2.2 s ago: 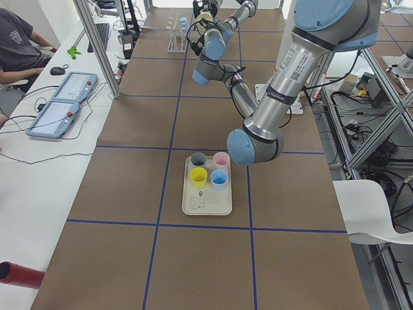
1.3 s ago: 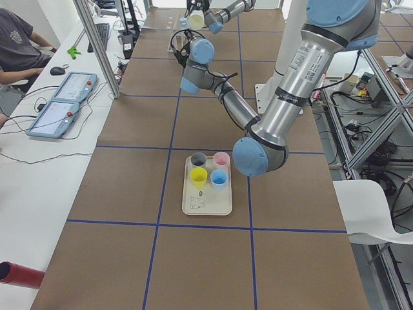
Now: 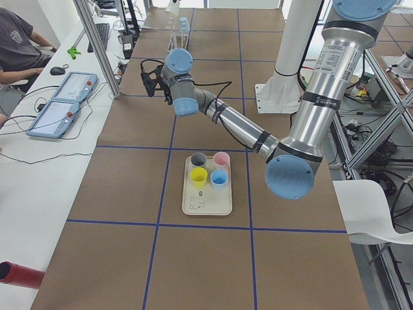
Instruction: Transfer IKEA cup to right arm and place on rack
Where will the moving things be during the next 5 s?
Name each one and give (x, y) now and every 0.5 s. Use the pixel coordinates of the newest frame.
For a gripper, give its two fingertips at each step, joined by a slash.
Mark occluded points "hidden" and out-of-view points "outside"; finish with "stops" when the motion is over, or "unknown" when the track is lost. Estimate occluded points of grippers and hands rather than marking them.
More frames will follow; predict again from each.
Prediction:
cream cup: (172, 9) (179, 10) (185, 10) (189, 12) (184, 18) (184, 20) (183, 22) (183, 24) (183, 27) stops
robot's left gripper: (166, 100)/(159, 81) (165, 106)/(158, 87) (166, 110)/(159, 91) (168, 110)/(161, 92) (169, 111)/(161, 92) (169, 111)/(161, 92) (169, 111)/(162, 92) (169, 111)/(162, 92) (170, 110)/(162, 91) (170, 110)/(162, 91) (170, 119)/(164, 100)
robot's right gripper: (175, 4)/(176, 7) (179, 4)/(180, 3) (189, 6)/(189, 3) (190, 12)/(190, 8) (185, 16)/(185, 12) (184, 18)/(184, 15) (184, 19)/(183, 15) (183, 21)/(182, 17) (183, 24)/(182, 20) (182, 25)/(181, 19) (182, 19)/(180, 14)

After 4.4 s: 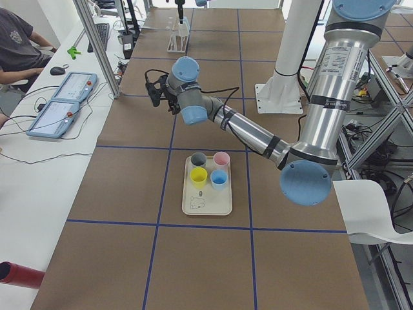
robot's left gripper: (170, 110)/(162, 91) (170, 117)/(163, 97) (172, 158)/(171, 139) (185, 187)/(185, 169) (203, 190)/(204, 173) (212, 189)/(213, 172) (217, 193)/(217, 176) (219, 194)/(219, 181) (222, 185)/(222, 184) (228, 184)/(228, 184) (226, 183)/(226, 182)
robot's right gripper: (182, 25)/(181, 20) (182, 20)/(180, 15) (184, 16)/(182, 11) (184, 16)/(183, 11) (185, 18)/(183, 13) stops

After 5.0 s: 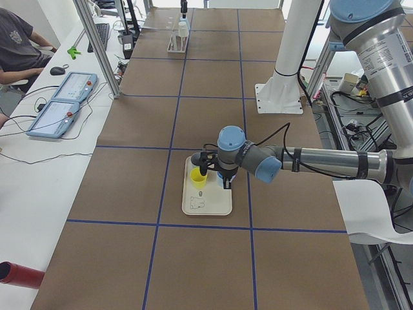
blue cup: (225, 178) (210, 144) (194, 109) (178, 75) (187, 57) (193, 46) (199, 38) (204, 29) (209, 22) (211, 20) (211, 18)
robot's left gripper: (225, 183)/(225, 182) (208, 152)/(208, 151) (188, 111)/(188, 111) (181, 82)/(181, 81) (190, 66)/(190, 65) (201, 57)/(201, 56) (203, 46)/(203, 45) (209, 36)/(208, 35) (214, 28)/(214, 27) (217, 27)/(216, 27) (217, 23)/(216, 23)
robot's right gripper: (185, 20)/(183, 14) (183, 21)/(182, 17) (181, 22)/(182, 21) (185, 27)/(186, 29) (190, 28)/(190, 32) (196, 22)/(196, 30) (202, 15)/(203, 28) (206, 11)/(208, 27) (210, 10)/(210, 28) (211, 7)/(212, 26) (211, 7)/(212, 26)

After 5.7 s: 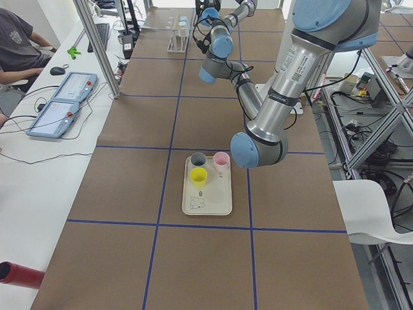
blue cup: (210, 17) (210, 17) (210, 17) (210, 17) (209, 18) (208, 19) (203, 23) (195, 31) (189, 28) (183, 24) (184, 20)
robot's left gripper: (216, 23)/(215, 22) (216, 23)/(215, 22) (216, 22)/(216, 22) (216, 22)/(216, 22) (220, 27)/(212, 19) (216, 31)/(203, 18) (201, 47)/(190, 30) (188, 69)/(180, 50) (180, 82)/(175, 62) (174, 97)/(172, 79) (171, 116)/(170, 98)
robot's right gripper: (211, 8)/(212, 25) (210, 8)/(211, 25) (211, 7)/(212, 25) (211, 9)/(211, 24) (211, 10)/(211, 24) (210, 10)/(211, 24) (205, 16)/(205, 29) (197, 29)/(196, 38) (185, 28)/(184, 33) (181, 21)/(181, 24) (184, 19)/(185, 18)

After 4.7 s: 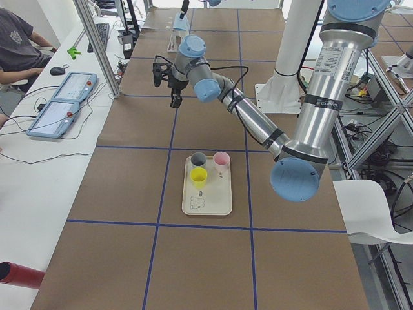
blue cup: (181, 23) (186, 19) (187, 19) (186, 20) (185, 22) (184, 24) (184, 27) (184, 28) (184, 30) stops
robot's left gripper: (172, 106)/(170, 88) (171, 122)/(170, 104) (174, 129)/(172, 112) (175, 132)/(173, 115) (176, 132)/(174, 114) (176, 131)/(174, 113) stops
robot's right gripper: (182, 20)/(183, 21) (188, 18)/(188, 16) (193, 17)/(193, 13) (190, 18)/(189, 14) (186, 20)/(186, 15) (183, 23)/(183, 17) (183, 24)/(183, 19) (184, 28)/(184, 22) (185, 30)/(184, 24) (183, 32)/(182, 26) (182, 31)/(181, 23)

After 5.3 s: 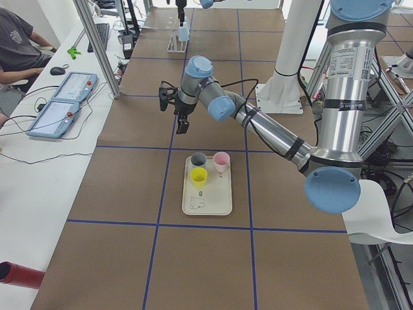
pink cup: (221, 161) (221, 161) (221, 161) (221, 161) (221, 161) (221, 161) (222, 161) (223, 161) (224, 161) (217, 139) (210, 115)
robot's left gripper: (178, 134)/(177, 116) (192, 161)/(191, 144) (192, 171)/(191, 154) (205, 169)/(204, 154) (218, 170)/(217, 155) (221, 172)/(220, 158) (222, 173)/(221, 160) (223, 171)/(223, 163) (224, 165)/(224, 164) (229, 150)/(229, 149) (217, 122)/(217, 121)

